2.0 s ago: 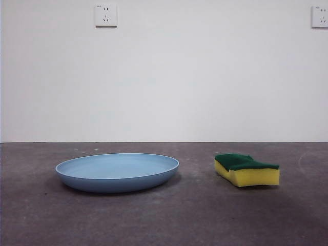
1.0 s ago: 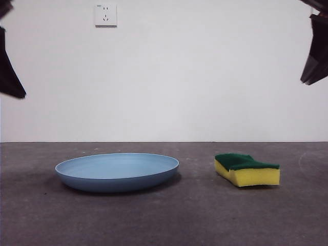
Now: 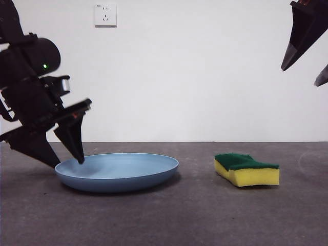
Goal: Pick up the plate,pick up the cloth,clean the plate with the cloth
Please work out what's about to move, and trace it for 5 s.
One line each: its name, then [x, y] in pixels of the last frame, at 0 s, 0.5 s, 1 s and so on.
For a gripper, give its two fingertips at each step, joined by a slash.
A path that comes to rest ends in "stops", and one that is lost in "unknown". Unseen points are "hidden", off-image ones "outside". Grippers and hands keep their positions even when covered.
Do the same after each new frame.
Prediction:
blue plate: [117, 172] [116, 165] [111, 118] [107, 100] [108, 118] [175, 124] [180, 125] [192, 110] [191, 107] [176, 114] [128, 149]
yellow and green sponge: [247, 170] [247, 170] [247, 170] [245, 171] [239, 137] [194, 106] [211, 132] [198, 94] [208, 90] [206, 101] [207, 67]
left gripper: [59, 169]/[81, 162] [68, 162]/[74, 161] [65, 107]/[70, 107] [60, 89]/[65, 88] [62, 105]/[67, 104] [120, 112]/[126, 112] [124, 111]/[130, 110] [132, 107]/[137, 106] [131, 107]/[136, 106] [119, 109]/[125, 108] [79, 132]/[85, 132]
right gripper: [282, 70]/[316, 85] [276, 76]/[309, 90] [241, 109]/[271, 117] [231, 165]/[256, 164] [237, 137]/[244, 136] [190, 103]/[197, 105] [206, 131]/[214, 131] [198, 94]/[205, 94] [206, 90]/[213, 90] [204, 99]/[212, 100] [206, 60]/[213, 62]

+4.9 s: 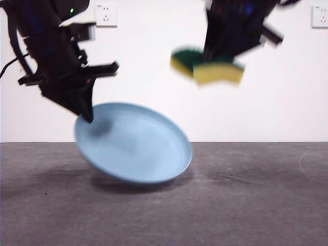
blue plate: [133, 143] [108, 172] stops
yellow and green sponge: [207, 67] hidden [263, 36] [238, 166] [236, 168] [245, 170] stops
left gripper: [85, 121]/[91, 121] [57, 169]/[63, 169] [61, 104]/[90, 105] outside outside outside outside outside [47, 28]/[51, 25] [37, 28]/[41, 24] [26, 15]/[30, 11]
right gripper: [206, 60]/[213, 62] outside [262, 31]/[270, 32] [237, 162]/[244, 162] [224, 172]/[256, 163] [222, 97]/[250, 99] outside outside [298, 20]/[301, 24] stops

